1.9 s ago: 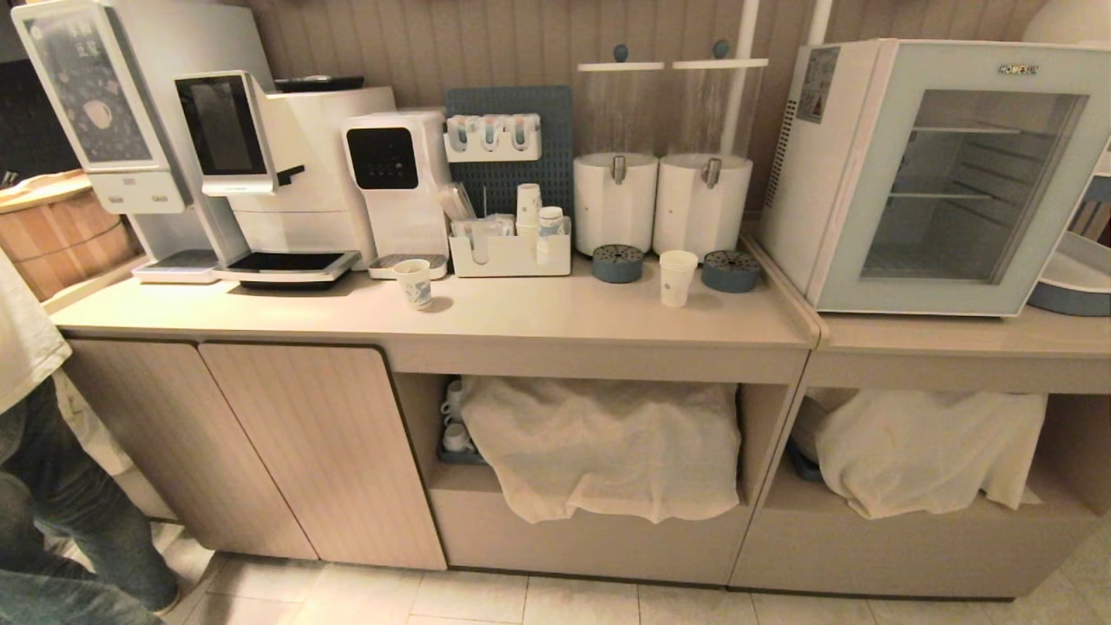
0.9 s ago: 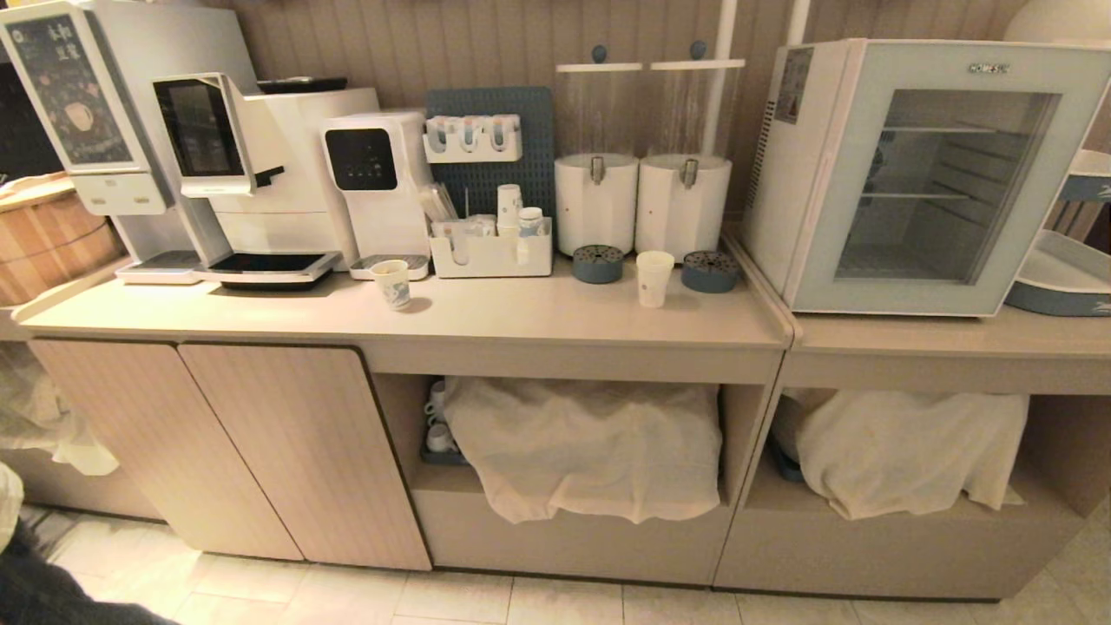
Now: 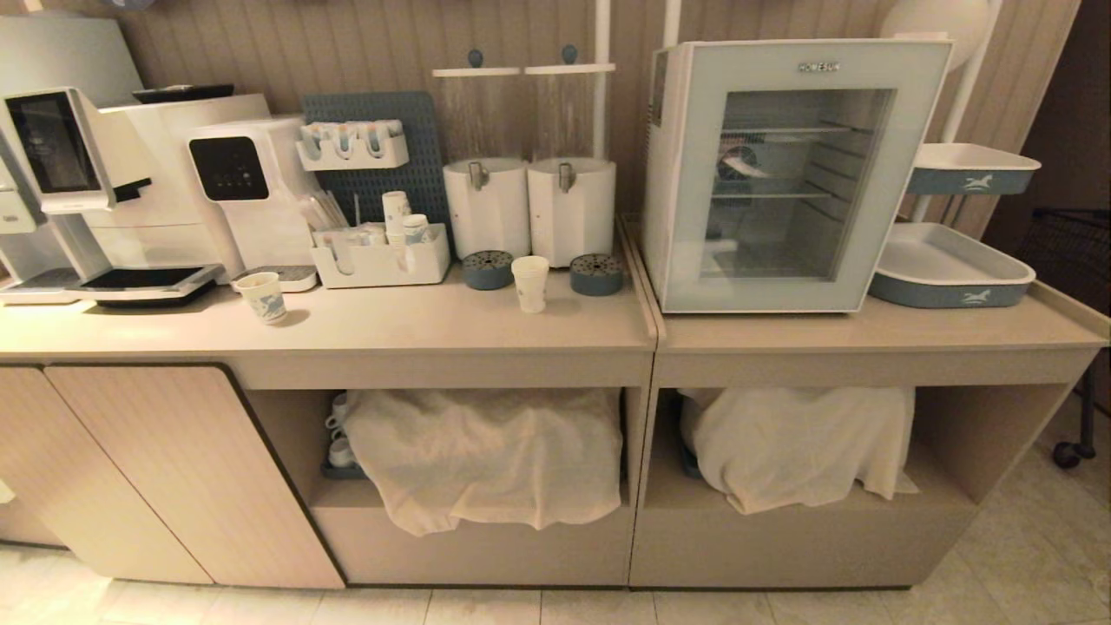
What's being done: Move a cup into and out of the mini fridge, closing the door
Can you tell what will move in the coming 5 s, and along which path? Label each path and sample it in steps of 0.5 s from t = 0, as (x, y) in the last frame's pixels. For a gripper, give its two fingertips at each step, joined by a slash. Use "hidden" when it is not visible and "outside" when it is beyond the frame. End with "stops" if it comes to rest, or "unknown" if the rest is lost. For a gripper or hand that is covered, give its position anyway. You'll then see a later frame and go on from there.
white paper cup: (531, 283) (464, 288) (399, 292) (329, 303) (298, 324) (269, 346) (240, 372) (233, 379) stops
mini fridge glass door: (792, 179) (718, 179) (637, 181) (564, 185) (549, 195) (539, 206) (533, 217) stops
robot's left gripper: outside outside outside outside outside outside outside outside outside (44, 71)/outside (264, 200)/(244, 192)

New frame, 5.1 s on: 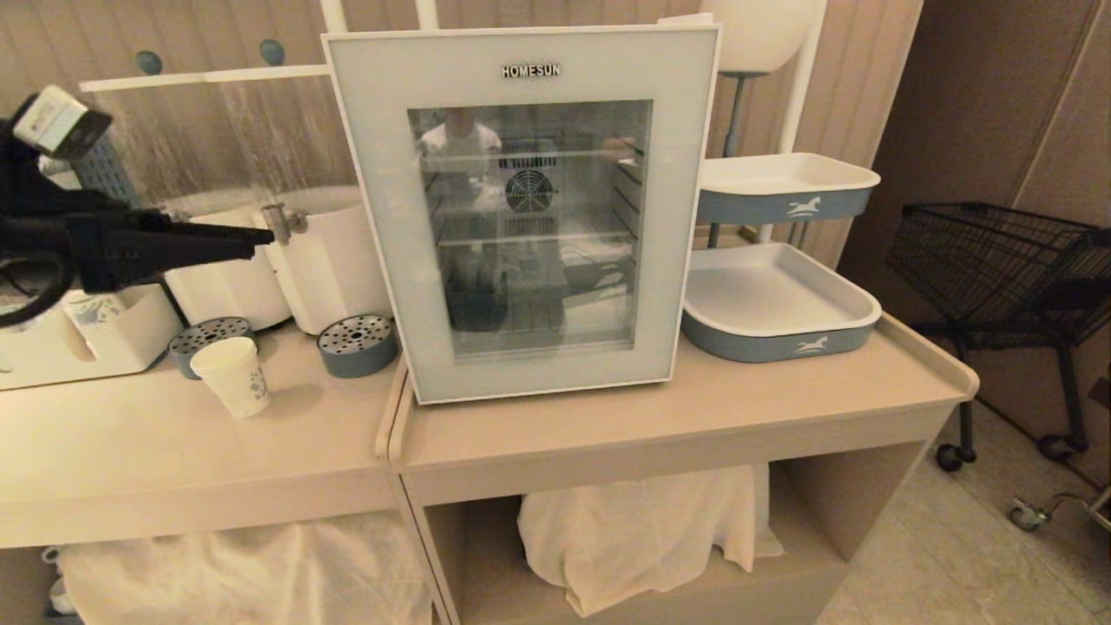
mini fridge glass door: (531, 220) (531, 220) (531, 220) (531, 220) (531, 220) (531, 220) (531, 220) (531, 220) (530, 226) (531, 242) (580, 272)
robot's left gripper: (272, 229)/(253, 239) (331, 260)/(318, 287) (351, 270)/(353, 301) (387, 276)/(388, 306) (379, 276)/(382, 308) (347, 261)/(352, 292) (386, 268)/(398, 299) (399, 281)/(406, 307) (393, 279)/(393, 308) (389, 300)/(379, 342) (357, 400)/outside

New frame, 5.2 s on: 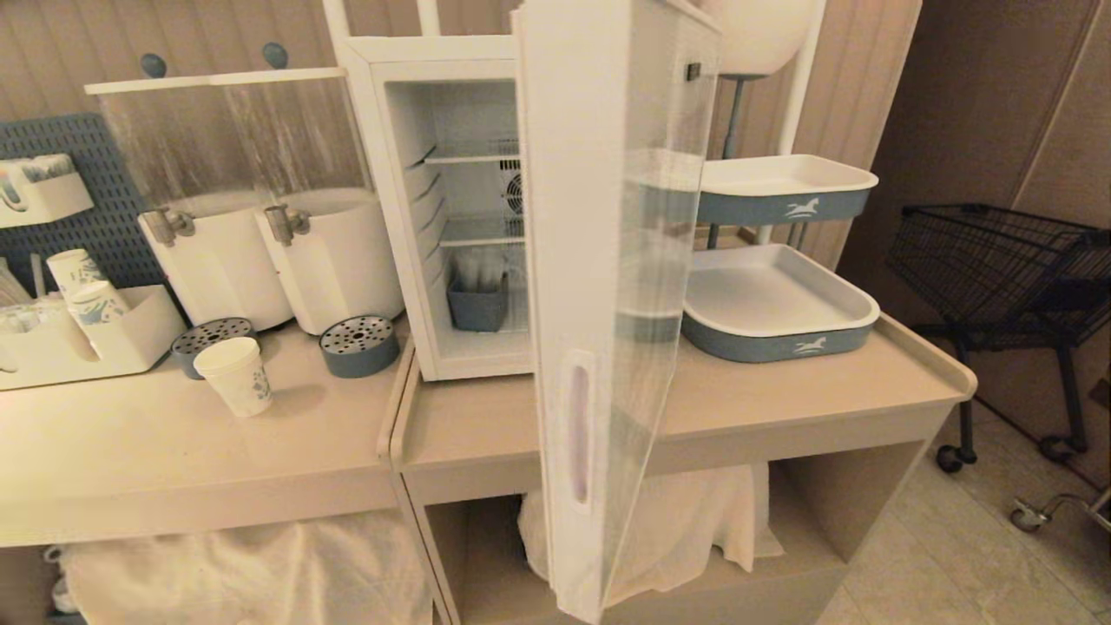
white paper cup: (236, 377) (236, 377) (236, 377) (236, 377) (236, 377) (239, 373) (259, 354) (298, 331) (351, 319) (424, 313) (494, 308)
mini fridge glass door: (609, 286) (772, 304) (823, 309) (824, 309) (819, 309) (813, 306) (769, 281) (749, 253) (811, 243) (916, 242) (995, 246)

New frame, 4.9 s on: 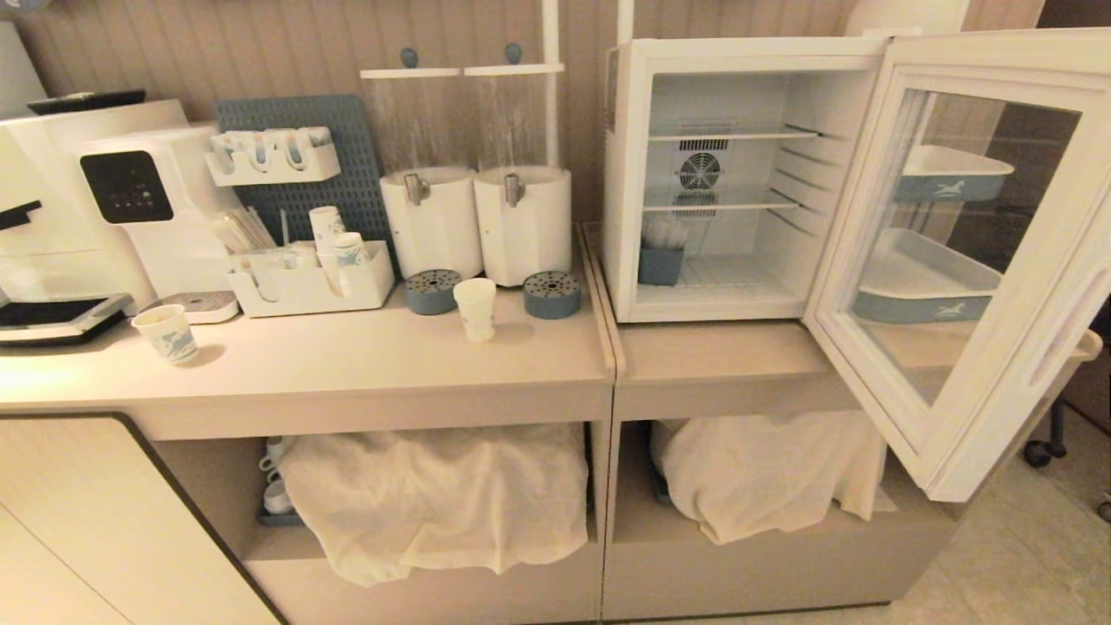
white paper cup: (476, 309) (544, 305) (613, 302) (663, 309) (700, 322) (737, 336) (726, 348) (711, 360) stops
mini fridge glass door: (976, 245) (1049, 248) (1081, 250) (1091, 276) (1098, 316) (1105, 357) (1104, 364) stops
robot's right gripper: outside outside outside outside outside outside outside outside outside (1079, 329)/(1080, 330) (891, 410)/(891, 410)

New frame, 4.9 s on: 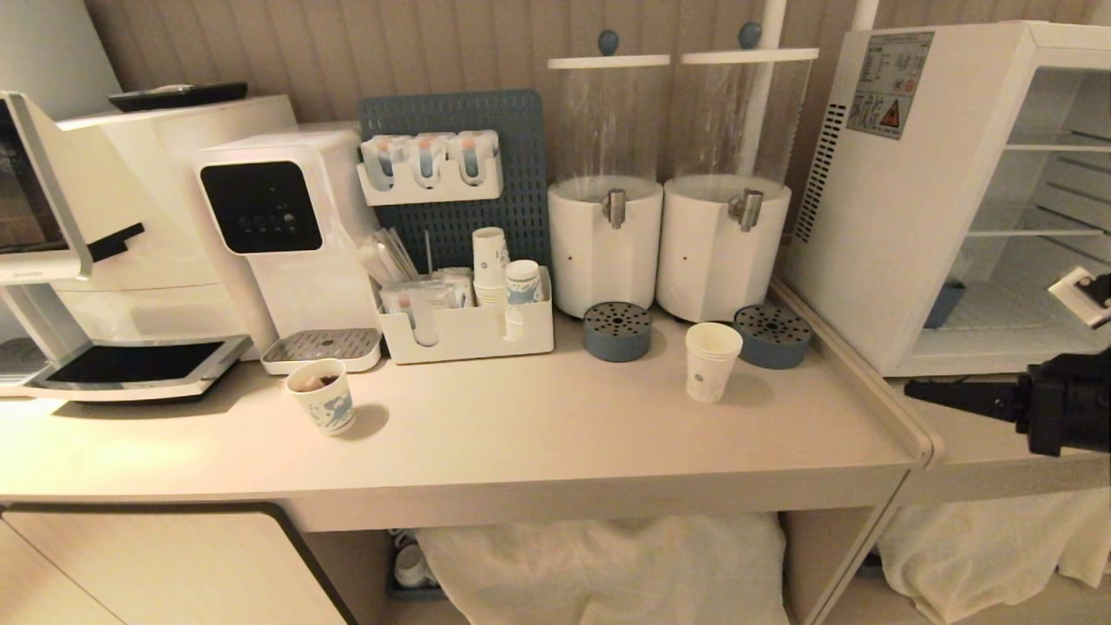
white paper cup: (710, 361) (710, 361) (710, 361) (710, 361) (710, 361) (710, 361) (710, 361) (710, 361) (710, 361) (724, 364) (785, 351)
robot's right gripper: (901, 402)/(902, 401) (834, 405)/(834, 404) (763, 405)/(776, 383) (746, 414)/(767, 379) (726, 405)/(750, 367) (706, 403)/(731, 364) (698, 401)/(724, 361) (691, 397)/(717, 359) (690, 391)/(710, 362) (706, 392)/(719, 373) (751, 386)/(766, 365)

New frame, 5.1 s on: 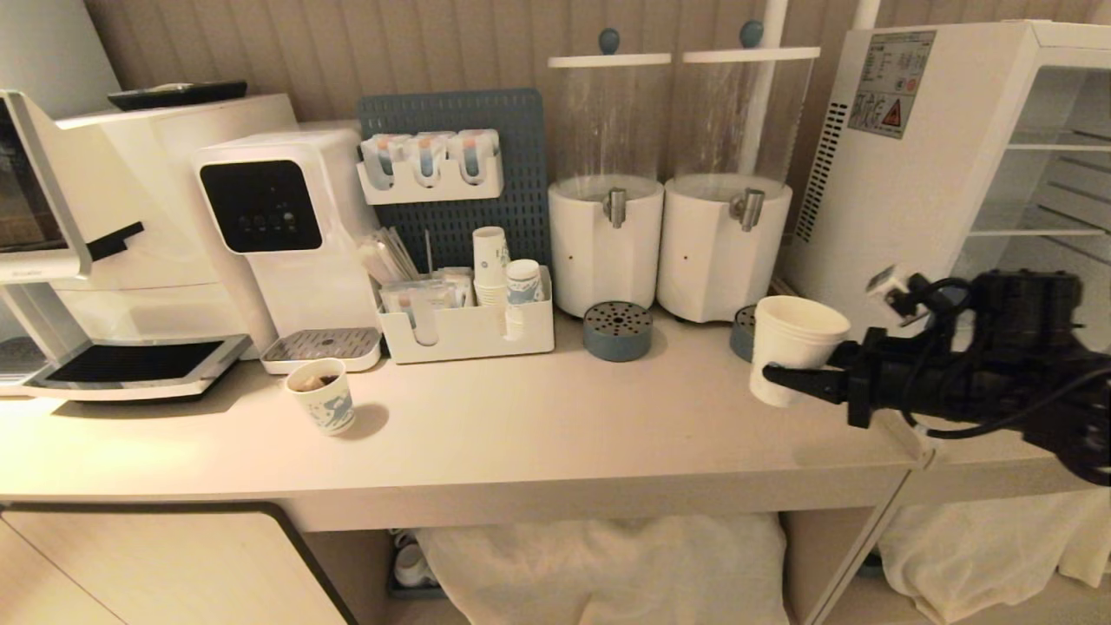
white paper cup: (793, 349) hidden hidden hidden hidden hidden hidden hidden hidden hidden (1097, 365)
mini fridge glass door: hidden hidden (1102, 370) (1102, 370) (1102, 370) (1105, 373) (1091, 367) (1069, 340) (1056, 318) stops
robot's right gripper: (765, 382)/(781, 360) (1018, 397)/(1036, 357) outside outside outside outside outside outside outside outside (943, 336)/(992, 333)

